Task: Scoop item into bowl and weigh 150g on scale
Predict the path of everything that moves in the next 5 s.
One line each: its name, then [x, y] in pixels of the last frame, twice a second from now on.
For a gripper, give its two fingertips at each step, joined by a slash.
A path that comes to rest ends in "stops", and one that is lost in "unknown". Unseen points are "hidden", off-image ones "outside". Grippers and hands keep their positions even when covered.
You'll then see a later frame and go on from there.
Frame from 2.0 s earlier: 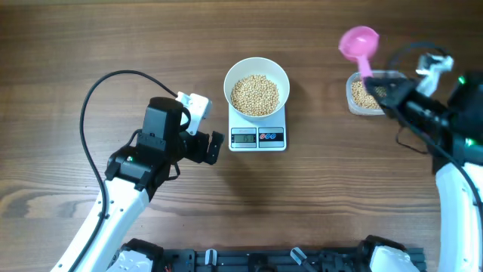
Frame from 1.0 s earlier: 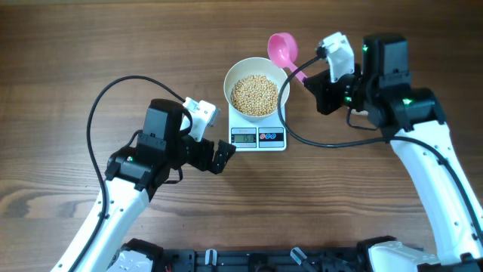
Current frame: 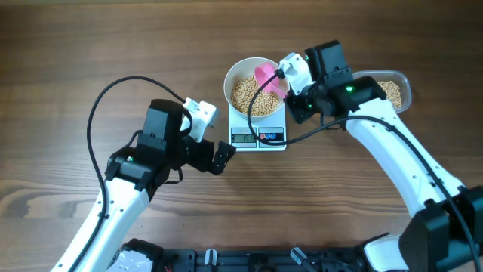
robot's right gripper: [290, 99]/[290, 99] [284, 100]/[285, 100] [286, 101]/[286, 100] [279, 104]/[280, 104] [280, 102]/[280, 101] [281, 96]/[281, 96] stops

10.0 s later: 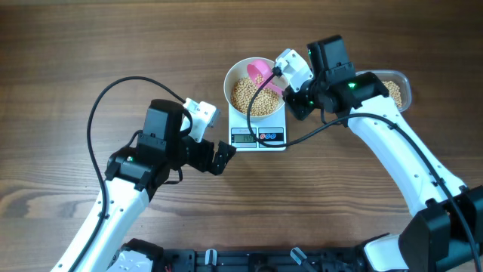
pink plastic scoop: [263, 76] [262, 71] [263, 71] [264, 71] [266, 70] [266, 70] [264, 69] [264, 69] [266, 68] [263, 70] [266, 66]

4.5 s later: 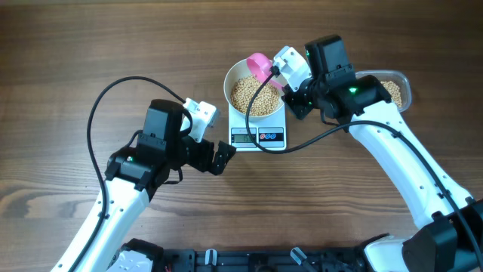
pink plastic scoop: [263, 70] [266, 66] [269, 63] [269, 63] [326, 35] [387, 69] [400, 78] [371, 70] [296, 65] [265, 70] [264, 81]
robot's right gripper: [286, 90]/[286, 90] [285, 87]/[286, 87] [291, 84]/[291, 84] [292, 83]/[292, 82] [346, 64]/[346, 64] [400, 98]/[401, 98] [414, 103]/[414, 103] [374, 76]/[375, 76] [304, 70]/[304, 69] [286, 90]/[286, 90] [285, 98]/[285, 97]

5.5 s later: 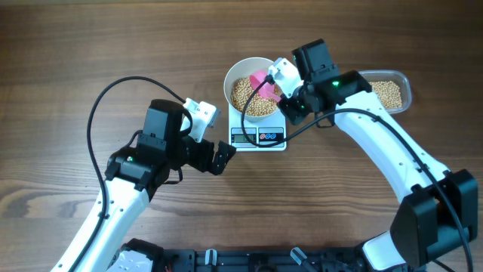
pink plastic scoop: [264, 85] [258, 82] [260, 80] [262, 77] [263, 74] [260, 76] [259, 76] [260, 73] [271, 63] [277, 59] [282, 57]
robot's right gripper: [285, 103]/[285, 102] [280, 100]/[280, 100] [282, 98]/[282, 98] [283, 94]/[284, 94] [286, 92]/[286, 92] [282, 94]/[282, 94] [282, 94]/[282, 94] [282, 92]/[282, 92] [294, 83]/[295, 83] [306, 78]/[306, 78] [305, 78]/[305, 78]

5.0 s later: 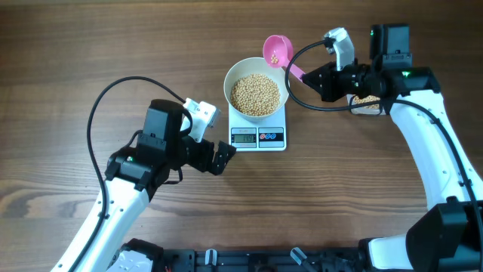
pink plastic scoop: [282, 57] [281, 58] [277, 62] [272, 70] [272, 70] [273, 66] [274, 68] [274, 68] [272, 67] stops
robot's right gripper: [305, 78]/[305, 78] [305, 78]/[305, 78] [295, 84]/[295, 84] [294, 89]/[294, 89] [295, 88]/[295, 88] [296, 85]/[297, 85] [297, 87]/[297, 87] [298, 86]/[298, 86] [295, 86]/[295, 85] stops

